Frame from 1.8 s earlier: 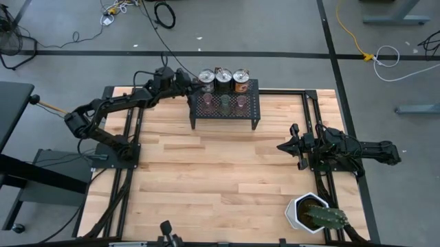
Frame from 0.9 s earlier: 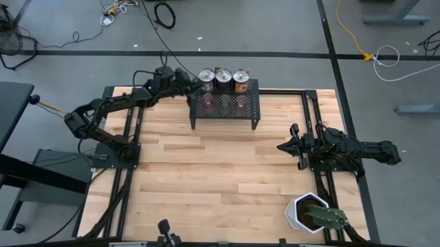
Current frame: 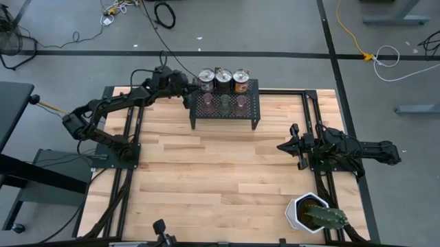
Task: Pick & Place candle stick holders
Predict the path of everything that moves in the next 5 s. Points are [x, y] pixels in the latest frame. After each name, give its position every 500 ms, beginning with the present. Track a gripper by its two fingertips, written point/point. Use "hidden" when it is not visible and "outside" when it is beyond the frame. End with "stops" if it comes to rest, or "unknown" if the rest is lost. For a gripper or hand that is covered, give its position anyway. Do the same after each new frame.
robot's left gripper: [199, 87]/[199, 87] [191, 77]/[191, 77] [196, 77]/[196, 77] [197, 77]/[197, 77] [198, 77]/[198, 77] [196, 75]/[196, 75] [196, 76]/[196, 76] [198, 76]/[198, 76] [200, 77]/[200, 77] [196, 76]/[196, 76] [194, 88]/[194, 88]

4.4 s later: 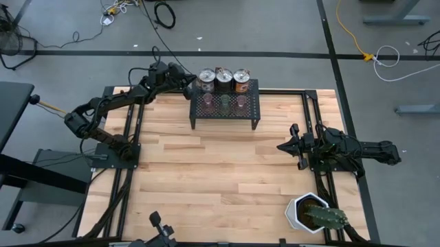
robot's left gripper: [197, 76]/[197, 76] [194, 84]/[194, 84] [198, 111]/[198, 111] [203, 133]/[203, 133] [197, 148]/[197, 148] [187, 156]/[187, 156] [182, 156]/[182, 156] [179, 155]/[179, 155] [176, 156]/[176, 156] [174, 153]/[174, 153] [172, 149]/[172, 149]

